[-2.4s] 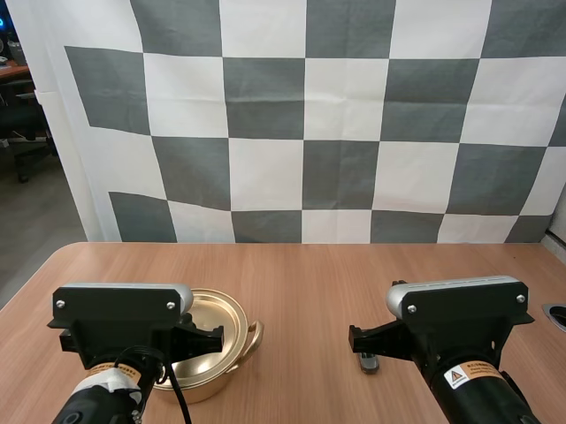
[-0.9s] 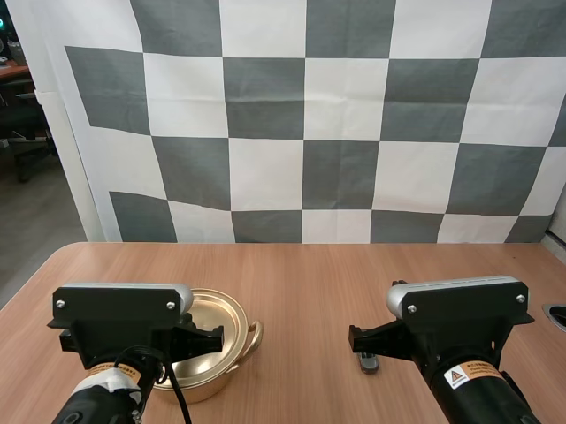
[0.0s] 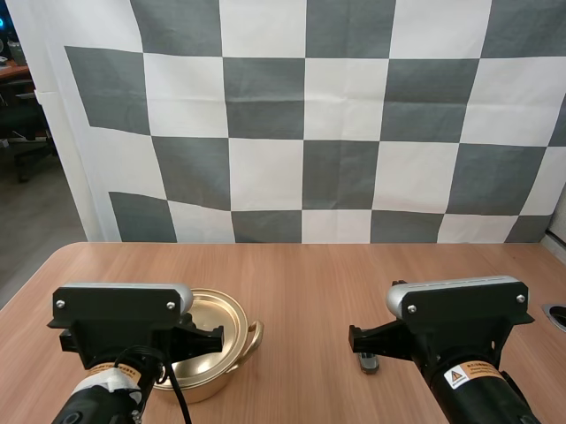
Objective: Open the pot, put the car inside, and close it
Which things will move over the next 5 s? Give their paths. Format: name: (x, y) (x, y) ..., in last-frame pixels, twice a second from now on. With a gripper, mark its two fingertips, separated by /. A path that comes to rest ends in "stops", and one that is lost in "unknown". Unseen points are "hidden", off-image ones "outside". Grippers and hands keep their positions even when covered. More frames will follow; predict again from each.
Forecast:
robot's left gripper: (169, 301)/(169, 301) (170, 300)/(170, 300) (166, 285)/(166, 285) (133, 220)/(133, 220) (99, 127)/(99, 127) (120, 83)/(141, 83) (150, 198)/(167, 199) (141, 274)/(160, 274) (146, 242)/(166, 242) (150, 283)/(169, 284) (161, 302)/(178, 301)
robot's right gripper: (400, 291)/(401, 291) (399, 291)/(399, 291) (402, 279)/(402, 279) (459, 221)/(459, 221) (478, 180)/(478, 180) (424, 212)/(424, 212) (394, 259)/(394, 259) stops

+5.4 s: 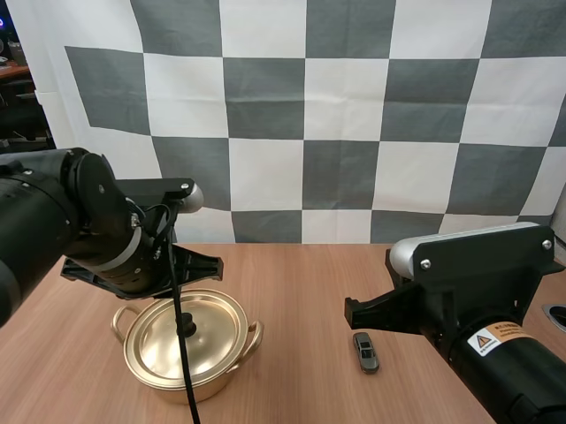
gold pot lid with black knob: (186, 338) (186, 338) (186, 338) (186, 338) (186, 338) (186, 338) (186, 339) (186, 339) (187, 339) (182, 336) (177, 322)
robot's left gripper: (160, 290)/(177, 290) (168, 303)/(185, 303) (171, 312)/(218, 320) (160, 313)/(209, 323) (152, 293)/(201, 303) (168, 307)/(216, 312) (162, 308)/(210, 313) (160, 305)/(209, 310) (164, 324)/(211, 328) (172, 324)/(190, 326) (171, 320)/(189, 322)

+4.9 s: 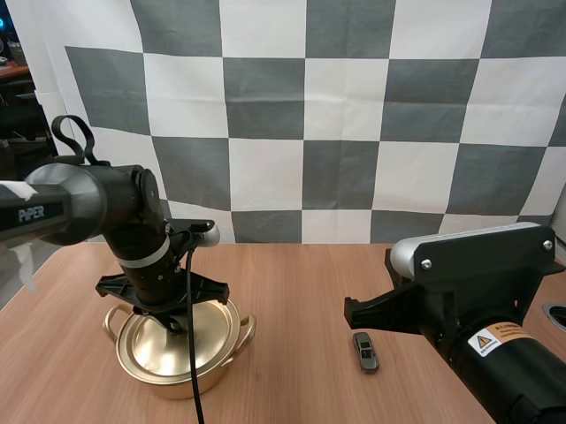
gold pot lid with black knob: (178, 334) (173, 276) (165, 221) (153, 168) (141, 114) (140, 103) (142, 103) stops
robot's left gripper: (171, 323)/(188, 324) (168, 288)/(186, 290) (137, 134)/(161, 135) (117, 95)/(144, 98) (121, 95)/(149, 97) (121, 95)/(149, 97) (124, 95)/(151, 97) stops
robot's right gripper: (394, 259)/(394, 259) (394, 259)/(394, 259) (394, 259)/(394, 259) (405, 251)/(405, 251) (404, 232)/(404, 232) (404, 241)/(404, 241) (395, 314)/(395, 314) (391, 315)/(394, 314) (339, 316)/(381, 299) (354, 318)/(400, 306) (368, 341)/(412, 327)

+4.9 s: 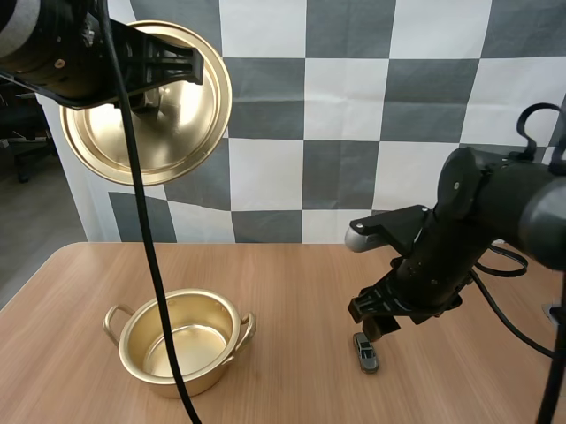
gold pot lid with black knob: (146, 102) (146, 102) (146, 102) (146, 102) (146, 102) (148, 102) (155, 101) (154, 100) (155, 99) (155, 96) (142, 90)
small gray toy car: (365, 352) (365, 352) (365, 352) (365, 352) (365, 352) (365, 352) (365, 352) (365, 352) (365, 351) (356, 330) (329, 259)
robot's left gripper: (128, 95)/(155, 97) (127, 95)/(155, 96) (127, 95)/(155, 96) (127, 95)/(155, 96) (127, 95)/(155, 96) (133, 94)/(159, 95) (136, 94)/(163, 95) (134, 92)/(161, 93) (137, 91)/(164, 93) (137, 91)/(164, 92) (119, 82)/(148, 85)
robot's right gripper: (369, 334)/(413, 319) (358, 346)/(399, 332) (354, 356)/(392, 342) (353, 359)/(390, 346) (351, 359)/(387, 347) (350, 359)/(385, 346) (348, 354)/(382, 341) (347, 375)/(380, 365) (356, 374)/(372, 369) (343, 329)/(358, 325) (318, 248)/(335, 245)

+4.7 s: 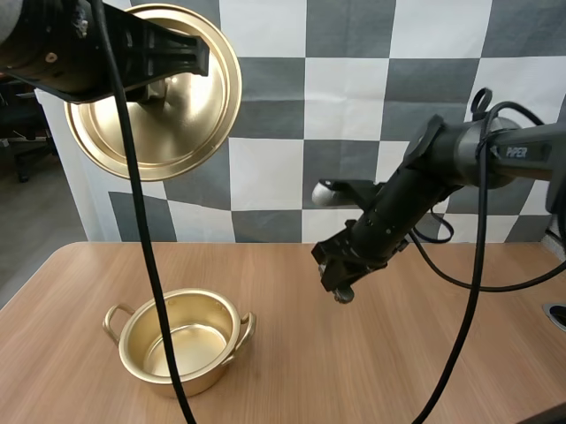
gold pot lid with black knob: (153, 93) (134, 87) (131, 87) (128, 86) (123, 84) (118, 83) (115, 82) stops
small gray toy car: (336, 283) (324, 244) (273, 273) (229, 298) (217, 307) (205, 315) (196, 326) (187, 338) (182, 347) (181, 348) (181, 361)
robot's left gripper: (134, 87)/(162, 89) (115, 79)/(144, 82) (109, 78)/(139, 82) (109, 78)/(139, 82) (96, 71)/(128, 76) (96, 71)/(128, 76) (90, 66)/(123, 71) stops
robot's right gripper: (326, 283)/(342, 280) (313, 243)/(329, 240) (261, 270)/(277, 262) (215, 311)/(229, 296) (207, 332)/(219, 319) (198, 324)/(209, 312) (191, 334)/(202, 324) (177, 343)/(188, 334) (175, 354)/(186, 343) (174, 354)/(184, 345) (169, 359)/(188, 342)

